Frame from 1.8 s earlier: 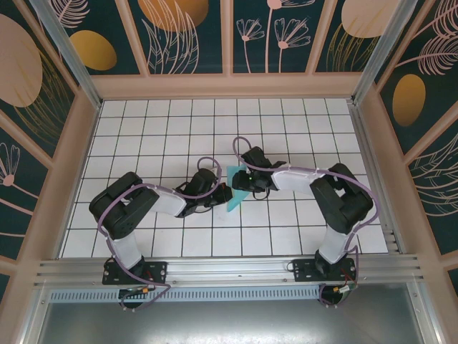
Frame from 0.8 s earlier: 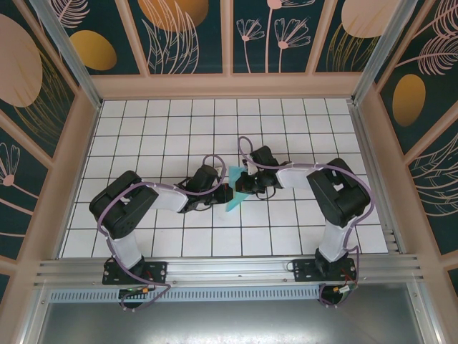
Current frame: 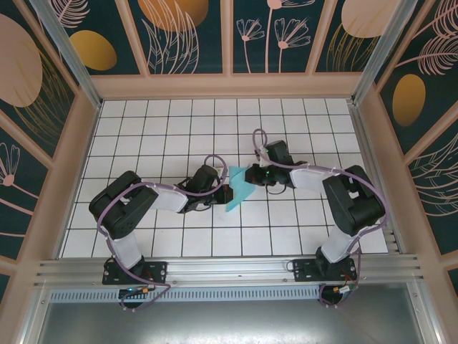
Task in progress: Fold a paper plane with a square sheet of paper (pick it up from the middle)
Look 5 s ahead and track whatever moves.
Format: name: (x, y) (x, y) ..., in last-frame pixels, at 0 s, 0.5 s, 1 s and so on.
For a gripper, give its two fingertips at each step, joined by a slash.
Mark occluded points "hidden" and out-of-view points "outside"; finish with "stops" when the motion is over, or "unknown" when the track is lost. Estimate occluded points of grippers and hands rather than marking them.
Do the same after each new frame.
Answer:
robot's left gripper: (232, 195)/(232, 195) (232, 196)/(232, 196) (232, 196)/(232, 196) (230, 197)/(231, 197) (229, 196)/(230, 196) (231, 194)/(233, 194) (229, 204)/(231, 204) (229, 204)/(231, 203) (228, 209)/(230, 208) (228, 211)/(230, 209) (232, 197)/(234, 196)
robot's right gripper: (245, 178)/(246, 178) (239, 182)/(239, 182) (253, 162)/(253, 162) (238, 176)/(238, 176) (239, 184)/(239, 184) stops

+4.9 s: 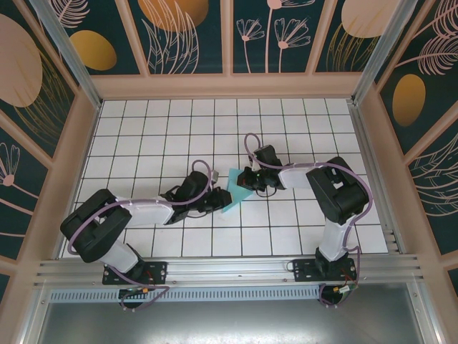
robot's left gripper: (231, 201)/(233, 200) (229, 204)/(230, 203) (228, 206)/(229, 206) (228, 206)/(229, 206) (228, 206)/(228, 206) (227, 206)/(228, 206) (227, 204)/(228, 204) (224, 209)/(225, 209) (209, 193)/(224, 189) (204, 189)/(224, 184) (203, 188)/(222, 182)
robot's right gripper: (238, 184)/(238, 184) (238, 184)/(238, 184) (236, 184)/(236, 184) (229, 196)/(229, 196) (239, 185)/(239, 185) (232, 191)/(232, 191) (232, 191)/(232, 191) (232, 191)/(232, 191) (231, 178)/(238, 181) (242, 177)/(251, 182) (237, 177)/(244, 181)

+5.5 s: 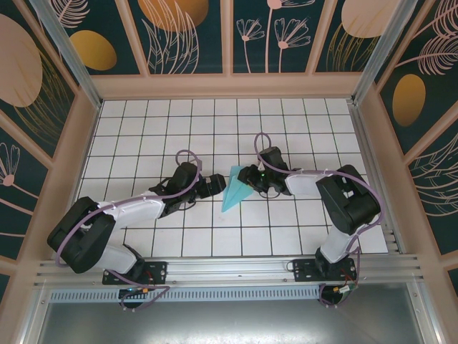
light blue folded paper: (238, 186) (237, 185) (236, 184) (235, 174) (233, 161) (232, 155) (227, 157) (199, 156) (199, 166) (203, 170) (203, 170)
robot's left gripper: (203, 188)/(222, 182) (202, 188)/(222, 182) (201, 188)/(220, 180) (206, 188)/(221, 178) (222, 177)/(229, 167) (225, 169)/(227, 164) (222, 170)/(223, 170) (191, 164)/(192, 164) (198, 177)/(208, 178) (188, 168)/(209, 164) (164, 183)/(184, 172)
robot's right gripper: (239, 178)/(246, 182) (236, 178)/(243, 182) (230, 182)/(235, 185) (237, 169)/(237, 169) (232, 154)/(233, 154) (230, 155)/(230, 155) (232, 158)/(235, 162) (252, 160)/(263, 167) (260, 164)/(271, 171) (236, 175)/(245, 178) (198, 177)/(205, 178)

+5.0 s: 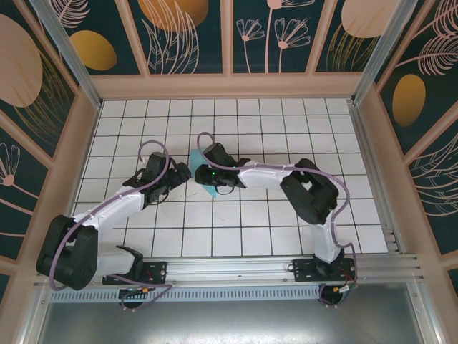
light blue folded paper: (203, 170) (215, 176) (222, 179) (222, 179) (224, 180) (227, 181) (227, 181) (228, 180) (227, 179) stops
robot's left gripper: (165, 183)/(184, 172) (171, 182)/(190, 171) (199, 181)/(206, 177) (212, 183)/(217, 180) (205, 189)/(213, 182) (209, 192)/(217, 185) (216, 191)/(221, 186) (221, 187)/(222, 187) (222, 184)/(223, 184) stops
robot's right gripper: (199, 177)/(205, 178) (213, 184)/(219, 183) (225, 191)/(229, 188) (225, 186)/(230, 186) (231, 186)/(236, 187) (234, 188)/(239, 190) (234, 188)/(238, 190) (232, 185)/(240, 186) (229, 190)/(240, 183) (228, 193)/(237, 185) (230, 186)/(235, 182)

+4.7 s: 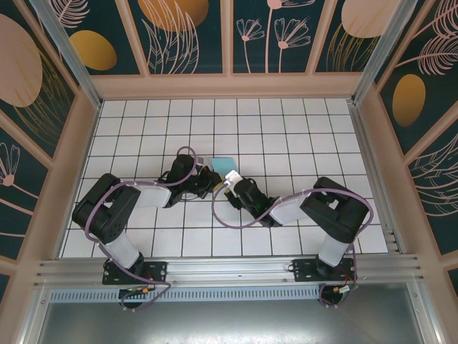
light blue folded paper: (225, 176) (224, 177) (223, 181) (221, 182) (218, 184) stops
robot's left gripper: (223, 181)/(223, 181) (223, 182)/(223, 182) (207, 173)/(212, 166) (204, 183)/(209, 176) (210, 185)/(214, 180) (213, 187)/(216, 183) stops
robot's right gripper: (229, 189)/(237, 182) (231, 186)/(233, 183) (230, 183)/(230, 183) (225, 185)/(225, 185) (221, 191)/(221, 191) (220, 193)/(221, 193) (219, 194)/(221, 193) (219, 194)/(223, 193) (222, 196)/(225, 195) stops

